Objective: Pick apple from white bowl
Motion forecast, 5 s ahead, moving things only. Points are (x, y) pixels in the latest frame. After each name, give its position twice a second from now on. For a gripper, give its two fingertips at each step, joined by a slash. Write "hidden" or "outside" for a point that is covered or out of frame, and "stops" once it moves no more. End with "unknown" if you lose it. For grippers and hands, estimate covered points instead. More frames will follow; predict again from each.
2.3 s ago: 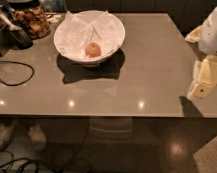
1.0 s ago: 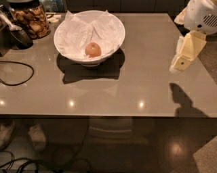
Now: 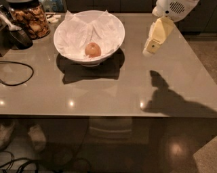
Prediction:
robot gripper: (147, 55)/(145, 53) (132, 48)/(130, 46) (120, 42)/(118, 40) (111, 39)/(110, 36) (107, 38)/(106, 35) (103, 37)/(102, 34) (100, 37)/(100, 34) (99, 39)/(98, 36) (97, 43)/(97, 38) (96, 45)/(96, 40) (95, 46)/(95, 41)

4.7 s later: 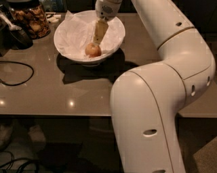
robot gripper: (96, 45)/(96, 40) (95, 46)/(95, 41) (94, 47)/(94, 42) (94, 47)/(94, 42) (94, 48)/(94, 42) (94, 49)/(94, 43) (94, 50)/(94, 44) (93, 52)/(93, 45) (93, 54)/(93, 47) (92, 55)/(93, 47) (92, 56)/(93, 48)

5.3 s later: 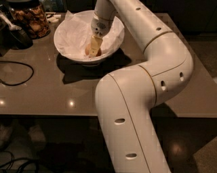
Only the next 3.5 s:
red-yellow apple: (93, 50) (93, 51) (93, 51) (94, 51) (93, 47) (91, 42) (91, 38) (90, 36)
robot gripper: (92, 57)/(93, 49) (92, 58)/(93, 49) (92, 58)/(93, 49) (93, 58)/(94, 50) (91, 55)/(92, 47) (90, 51)/(91, 43) (89, 47)/(90, 39) (89, 46)/(89, 37)

